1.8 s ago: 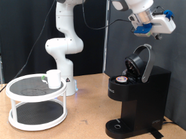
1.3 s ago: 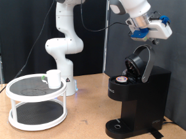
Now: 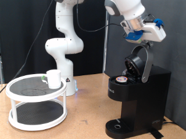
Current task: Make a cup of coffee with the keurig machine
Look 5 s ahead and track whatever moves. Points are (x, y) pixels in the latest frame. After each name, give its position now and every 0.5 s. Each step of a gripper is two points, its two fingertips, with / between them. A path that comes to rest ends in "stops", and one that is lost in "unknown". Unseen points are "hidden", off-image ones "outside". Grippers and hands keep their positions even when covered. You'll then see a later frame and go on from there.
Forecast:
black Keurig lid with silver handle: (139, 63) (137, 63) (134, 64) (133, 65) (132, 66) (131, 67) (130, 68) (129, 72) (128, 75) stops
gripper: (150, 46)/(150, 46) (145, 45)/(145, 45) (137, 46)/(138, 46) (132, 47)/(132, 47) (129, 49)/(129, 49) (126, 50)/(126, 50) (121, 53)/(121, 53) (115, 59)/(115, 59) (110, 71)/(110, 71) (108, 77)/(108, 77) (108, 77)/(108, 77)

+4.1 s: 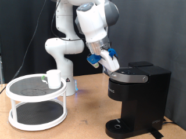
gripper: (109, 72)/(109, 72) (108, 77)/(108, 77) (108, 77)/(108, 77) (107, 76)/(107, 76) (104, 71)/(104, 71) (101, 71)/(101, 71) (96, 63)/(96, 63) (88, 59)/(88, 59) (77, 59)/(77, 59) (63, 53)/(63, 53) (57, 52)/(57, 52)

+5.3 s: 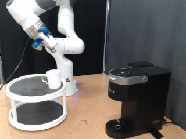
white mug with green-taped handle: (53, 79) (53, 79) (53, 79) (53, 79) (53, 79) (53, 79) (53, 79) (53, 79) (53, 79) (53, 78) (53, 73)
gripper: (54, 52)/(54, 52) (48, 53)/(48, 53) (45, 53)/(45, 53) (43, 56)/(43, 56) (42, 64)/(43, 64) (41, 70)/(45, 73) (42, 75)/(47, 79) (42, 77)/(47, 81) (44, 78)/(46, 80) (45, 80)/(45, 80) (46, 75)/(46, 76)

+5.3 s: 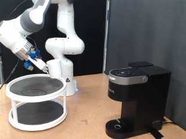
white mug with green-taped handle: (54, 69) (56, 64) (59, 63) (65, 66) (75, 73) (83, 76) (87, 79) (87, 83) (88, 94) (90, 101) (92, 106)
gripper: (46, 70)/(46, 70) (48, 65)/(48, 65) (50, 63)/(51, 63) (56, 65)/(56, 65) (67, 72)/(67, 72) (76, 74)/(76, 74) (78, 77)/(78, 77) (79, 81)/(78, 81) (80, 91)/(80, 92) (82, 98)/(82, 99) (84, 103)/(84, 104)

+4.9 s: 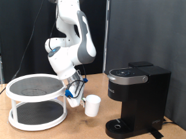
white mug with green-taped handle: (92, 105) (93, 109) (99, 110) (104, 112) (109, 113) (111, 114) (114, 114) (116, 116) (117, 120) stops
gripper: (84, 102)/(84, 103) (85, 105)/(85, 106) (90, 107)/(90, 108) (96, 109)/(95, 110) (100, 110)/(100, 111) (104, 110)/(104, 111) (106, 111)/(106, 112) (107, 112)/(107, 112) (107, 109)/(107, 114) (100, 105)/(100, 114) (96, 100)/(95, 109)

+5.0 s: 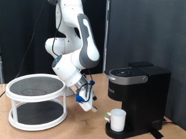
gripper: (96, 100)/(95, 109) (99, 89)/(99, 98) (97, 77)/(99, 85) (98, 63)/(99, 70) (99, 50)/(100, 55) (99, 50)/(102, 52) (105, 47)/(110, 50) (104, 50)/(112, 51) (113, 49)/(123, 49) (120, 49)/(133, 50) (124, 50)/(137, 51)

